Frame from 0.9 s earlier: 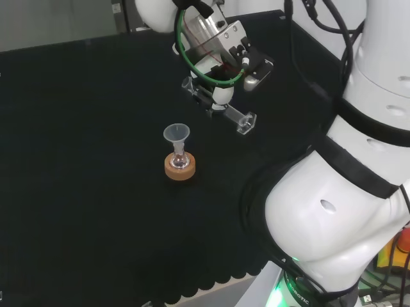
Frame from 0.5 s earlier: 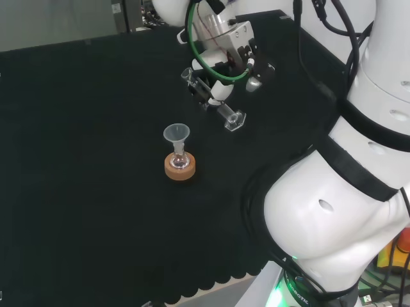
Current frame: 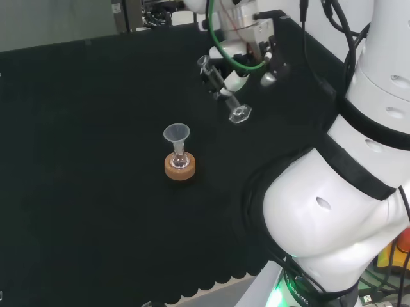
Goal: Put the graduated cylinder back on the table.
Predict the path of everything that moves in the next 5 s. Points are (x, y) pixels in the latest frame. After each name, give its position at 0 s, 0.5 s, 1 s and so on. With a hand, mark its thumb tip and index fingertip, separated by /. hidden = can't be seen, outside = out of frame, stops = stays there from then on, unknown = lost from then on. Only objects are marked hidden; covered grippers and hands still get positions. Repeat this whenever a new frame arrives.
clear graduated cylinder: (223, 89) (220, 92) (213, 92) (205, 90) (201, 90) (200, 93) stops
robot hand: (215, 96)/(205, 77) (213, 99)/(205, 79) (207, 98)/(201, 79) (199, 96)/(194, 78) (195, 96)/(191, 79) (193, 98)/(190, 81) (192, 100)/(190, 84) (191, 100)/(188, 85) (192, 100)/(184, 86) (192, 99)/(184, 81) (196, 94)/(189, 72)

